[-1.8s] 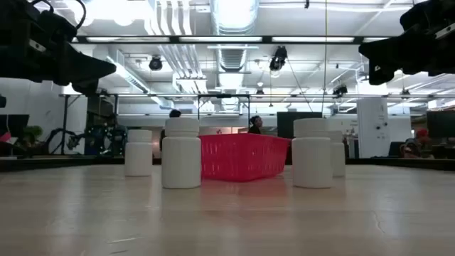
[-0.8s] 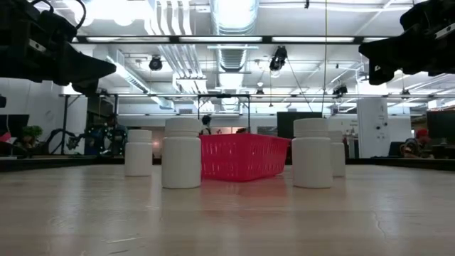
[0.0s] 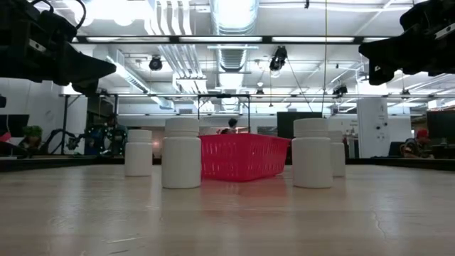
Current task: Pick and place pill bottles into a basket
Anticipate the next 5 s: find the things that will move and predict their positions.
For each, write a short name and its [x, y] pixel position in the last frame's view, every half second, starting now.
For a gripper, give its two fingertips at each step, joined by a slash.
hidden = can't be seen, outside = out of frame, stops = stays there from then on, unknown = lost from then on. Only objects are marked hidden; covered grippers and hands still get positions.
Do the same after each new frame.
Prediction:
robot's left gripper: [114, 78]/[114, 78] [114, 78]/[114, 78] [114, 78]/[114, 78] [114, 78]/[114, 78] [114, 78]/[114, 78] [114, 78]/[114, 78] [117, 36]/[117, 36] [116, 24]/[116, 24] [128, 43]/[128, 43] [136, 34]/[136, 34] [134, 23]/[134, 23]
robot's right gripper: [360, 49]/[360, 49] [360, 49]/[360, 49] [360, 49]/[360, 49] [360, 49]/[360, 49] [360, 49]/[360, 49] [360, 47]/[360, 47] [363, 20]/[363, 20] [356, 23]/[356, 23] [341, 45]/[341, 45] [338, 44]/[338, 44] [336, 14]/[336, 14]

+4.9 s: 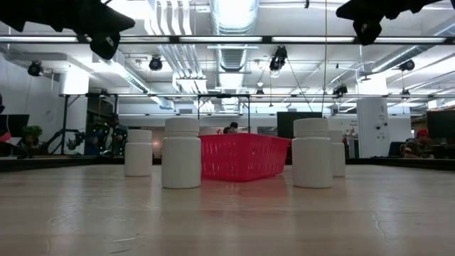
robot's left gripper: [134, 24]/[134, 24] [136, 29]/[136, 29] [133, 32]/[133, 32] stops
robot's right gripper: [336, 14]/[336, 14] [327, 34]/[327, 35] [322, 38]/[320, 48] [318, 37]/[316, 55] [310, 24]/[306, 43] [301, 24]/[298, 43] [297, 41]/[294, 56] [289, 41]/[288, 54] [279, 58]/[280, 69] [272, 71]/[270, 80] [270, 99]/[269, 103]

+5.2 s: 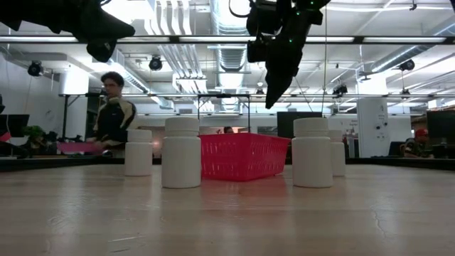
robot's left gripper: [134, 33]/[134, 33] [136, 38]/[136, 38] [140, 46]/[140, 46] [142, 43]/[142, 43] stops
robot's right gripper: [267, 103]/[267, 108] [261, 118]/[262, 124] [261, 126]/[262, 130] [264, 132]/[265, 135] [263, 135]/[265, 140] [262, 134]/[263, 139] [266, 138]/[266, 144] [264, 140]/[265, 145] [262, 141]/[264, 145] [264, 137]/[264, 140] [250, 90]/[250, 96]

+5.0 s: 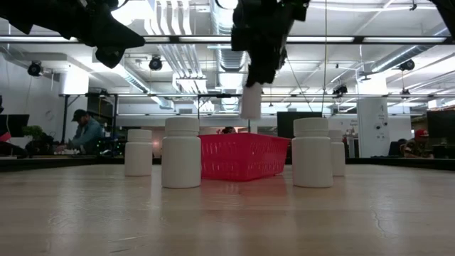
white pill bottle: [251, 101] [239, 92] [240, 116] [244, 136] [247, 146] [246, 149] [245, 151] [240, 154] [235, 156] [230, 158] [229, 159]
robot's right gripper: [247, 86]/[248, 92] [231, 72]/[230, 80] [238, 101]/[238, 107] [243, 124]/[245, 129] [238, 127]/[241, 132] [242, 134]/[245, 137] [239, 132]/[243, 137] [239, 131]/[243, 136] [236, 123]/[240, 130] [236, 117]/[240, 127] [236, 105]/[238, 120]

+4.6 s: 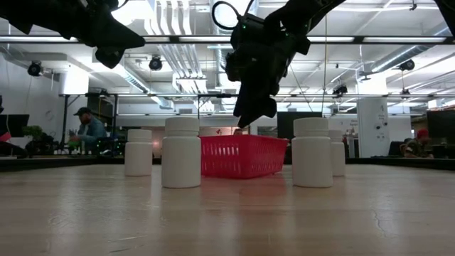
robot's left gripper: [144, 44]/[144, 44] [144, 44]/[144, 44] [145, 41]/[144, 40] [147, 39]/[145, 33] [150, 36]/[147, 30] [157, 39]/[155, 33] [162, 42]/[161, 37] [171, 24]/[171, 24] [193, 31]/[193, 31] [198, 31]/[198, 31] [201, 40]/[201, 40]
robot's right gripper: [236, 116]/[240, 126] [236, 104]/[238, 119] [214, 57]/[216, 76] [238, 0]/[238, 8] outside [296, 10]/[296, 10] [296, 16]/[296, 16] [297, 22]/[297, 22] [300, 27]/[300, 27] [335, 30]/[335, 30] [349, 52]/[349, 52]

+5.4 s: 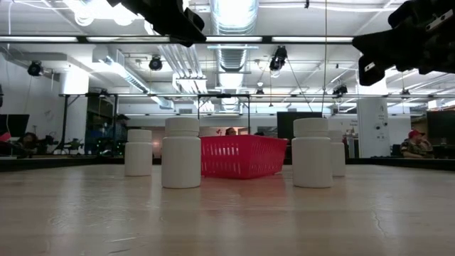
robot's left gripper: [203, 41]/[203, 41] [201, 42]/[201, 42] [204, 44]/[204, 44] [212, 56]/[212, 56] [214, 58]/[214, 58] [215, 58]/[215, 58] [214, 53]/[214, 53] [219, 81]/[219, 81] [222, 113]/[222, 114] [238, 107]/[226, 109] [247, 102]/[219, 108]
robot's right gripper: [354, 41]/[354, 41] [366, 21]/[366, 21] [364, 56]/[364, 56] [361, 72]/[361, 72] [363, 74]/[363, 74] [364, 73]/[364, 73] [364, 73]/[364, 73] [364, 74]/[364, 74] [363, 83]/[363, 83] stops

